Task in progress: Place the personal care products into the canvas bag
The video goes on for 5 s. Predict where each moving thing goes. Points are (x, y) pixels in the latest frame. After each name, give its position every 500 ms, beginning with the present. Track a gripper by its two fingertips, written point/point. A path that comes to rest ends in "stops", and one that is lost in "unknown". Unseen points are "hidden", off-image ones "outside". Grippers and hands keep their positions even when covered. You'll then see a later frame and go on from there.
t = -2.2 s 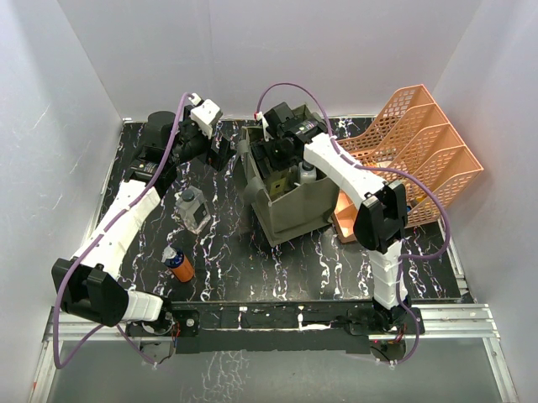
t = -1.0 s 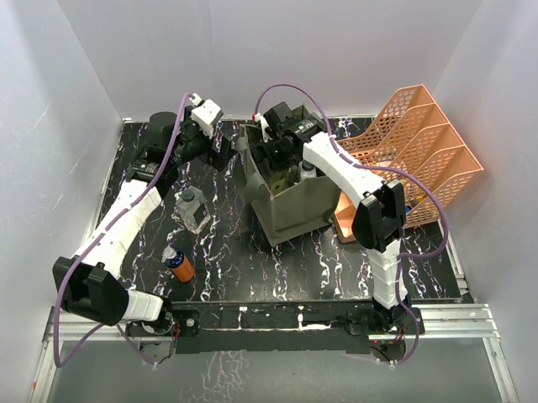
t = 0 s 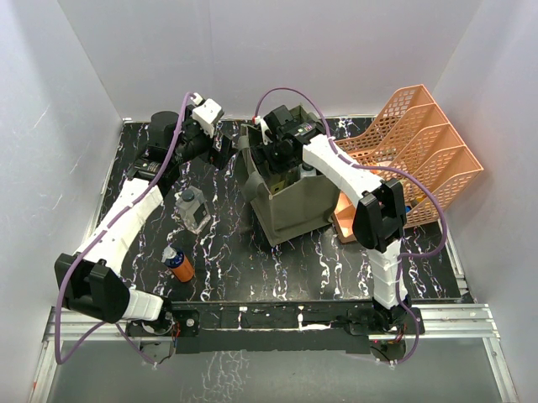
clear square bottle with black label: (192, 210) (192, 210) (192, 210) (192, 210) (192, 210) (192, 210) (192, 210) (192, 203) (200, 139) (228, 126) (259, 130)
robot's left gripper: (214, 130)/(238, 149) (215, 130)/(238, 149) (215, 129)/(238, 149) (215, 127)/(238, 147) (208, 139)/(233, 155) (178, 175)/(207, 185) (179, 196)/(204, 205) (187, 199)/(199, 203) (183, 124)/(196, 132) (218, 108)/(229, 117) (259, 108)/(268, 117)
robot's right gripper: (263, 181)/(283, 170) (263, 181)/(284, 170) (261, 178)/(283, 167) (261, 172)/(286, 160) (272, 165)/(298, 151) (275, 152)/(303, 138) (275, 152)/(303, 138) (276, 151)/(303, 137) (279, 152)/(306, 136) (297, 159)/(321, 135) (307, 194)/(320, 167)

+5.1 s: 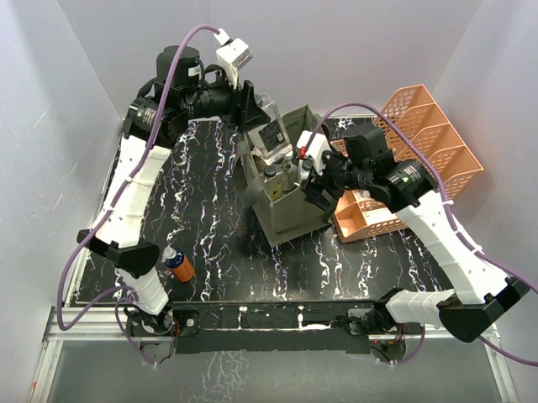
clear square bottle with black label: (267, 131) (277, 160) (282, 180) (281, 196) (277, 200) (277, 200) hidden hidden hidden hidden (278, 199)
robot's left gripper: (260, 107)/(270, 116) (275, 137)/(283, 146) (287, 159)/(294, 170) (279, 177)/(285, 188) (273, 183)/(280, 194) (272, 183)/(279, 194) (275, 188)/(281, 199) (275, 189)/(282, 199) (272, 190)/(281, 205) (272, 188)/(283, 206) (276, 161)/(289, 182)
robot's right gripper: (305, 197)/(317, 171) (307, 203)/(310, 194) (308, 218)/(309, 209) (306, 216)/(309, 206) (304, 213)/(309, 200) stops

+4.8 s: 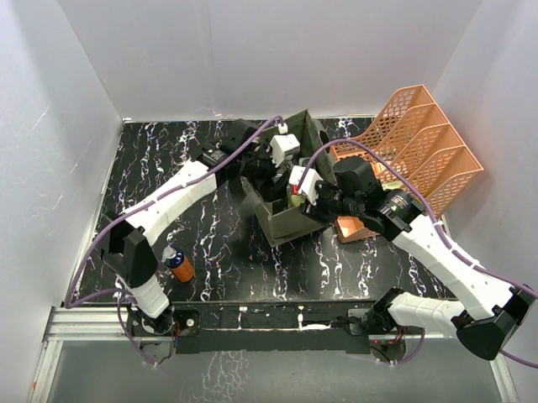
orange bottle with blue top: (179, 264) (179, 264) (179, 264) (179, 264) (179, 264) (179, 264) (195, 215) (206, 144) (220, 126) (269, 140) (294, 172)
robot's left gripper: (275, 176)/(286, 196) (262, 145)/(277, 168) (173, 187)/(198, 211) (164, 246)/(180, 268) (168, 250)/(181, 265) (172, 252)/(177, 258) (184, 203)/(190, 209) (196, 123)/(204, 128) (211, 97)/(219, 102) (275, 107)/(280, 114) (301, 143)/(305, 149)
robot's right gripper: (305, 212)/(310, 197) (304, 214)/(310, 196) (302, 214)/(307, 196) (300, 214)/(306, 195) (300, 214)/(305, 196) (299, 214)/(305, 195) (299, 215)/(304, 196) (297, 212)/(301, 196) (300, 211)/(304, 197) (303, 208)/(306, 198) (312, 219)/(314, 212)

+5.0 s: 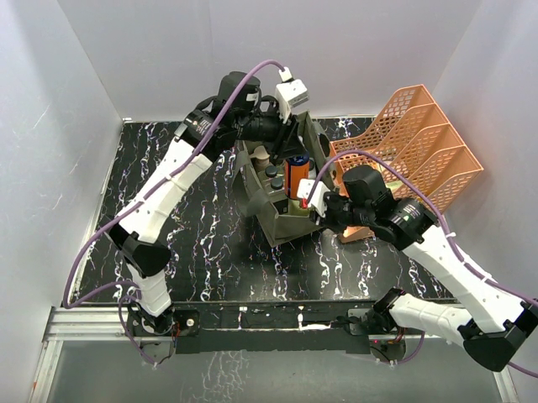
orange bottle with blue top: (296, 174) (293, 185) (289, 202) (289, 209) (289, 212) hidden hidden hidden hidden (287, 212) (287, 212)
robot's left gripper: (302, 143)/(306, 150) (301, 159)/(304, 166) (296, 179)/(298, 186) (294, 190)/(295, 197) (293, 196)/(294, 203) (292, 202)/(292, 209) (291, 202)/(292, 209) (290, 198)/(293, 216) (294, 174)/(299, 197) (243, 109)/(264, 132) (156, 93)/(189, 101)
robot's right gripper: (313, 220)/(314, 213) (312, 221)/(313, 214) (310, 215)/(311, 211) (310, 212)/(311, 209) (309, 210)/(309, 207) (308, 210)/(309, 207) (308, 206)/(309, 203) (308, 206)/(309, 202) (308, 207)/(311, 199) (308, 186)/(322, 162) (343, 127)/(381, 115)

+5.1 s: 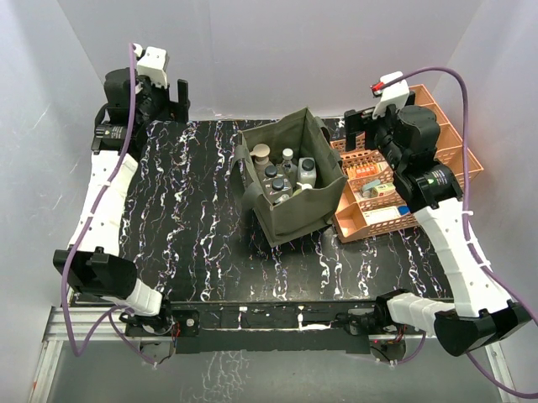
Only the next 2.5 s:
robot's left gripper: (155, 94)/(189, 101) (145, 89)/(181, 96) (143, 96)/(179, 103) stops
robot's right gripper: (346, 124)/(385, 113) (368, 111)/(409, 103) (370, 113)/(412, 103) (367, 115)/(408, 105) stops

